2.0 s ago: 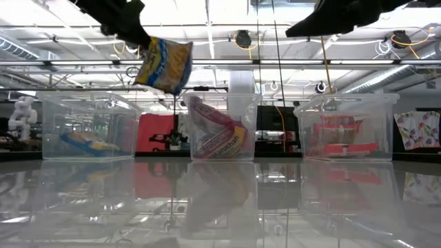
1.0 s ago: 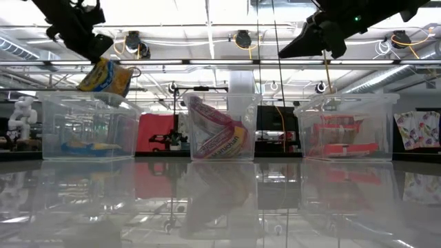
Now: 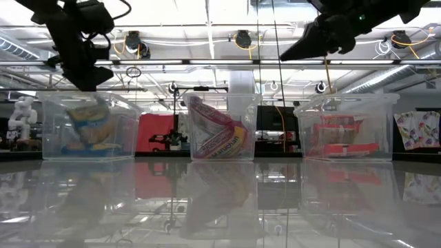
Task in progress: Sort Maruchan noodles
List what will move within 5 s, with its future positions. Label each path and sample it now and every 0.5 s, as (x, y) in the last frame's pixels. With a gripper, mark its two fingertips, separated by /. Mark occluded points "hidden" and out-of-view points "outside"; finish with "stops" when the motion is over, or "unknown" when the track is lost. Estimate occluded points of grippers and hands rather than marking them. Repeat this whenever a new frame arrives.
robot's left gripper: (89, 95)/(94, 97) (93, 92)/(99, 94) (126, 78)/(129, 77) (142, 42)/(142, 41) (143, 39)/(143, 39) (127, 43)/(127, 42) (123, 53)/(123, 53) (120, 62)/(120, 62) (115, 58)/(115, 58) (109, 56)/(109, 56) (108, 58)/(108, 58)
robot's right gripper: (281, 57)/(281, 57) (289, 59)/(289, 59) (296, 67)/(296, 67) (301, 57)/(301, 57) (317, 49)/(317, 49) (320, 54)/(320, 54) (330, 63)/(330, 63) (340, 68)/(340, 68) (344, 64)/(344, 64) (348, 64)/(348, 64) (350, 69)/(350, 69)

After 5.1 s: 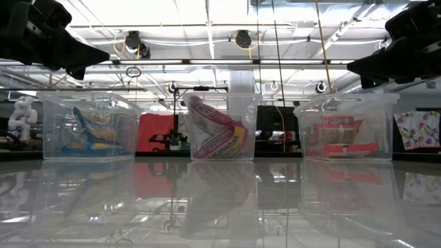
robot's right gripper: (350, 68)/(350, 68) (352, 60)/(352, 60) (354, 58)/(354, 58) (352, 69)/(352, 69) (349, 58)/(349, 58) stops

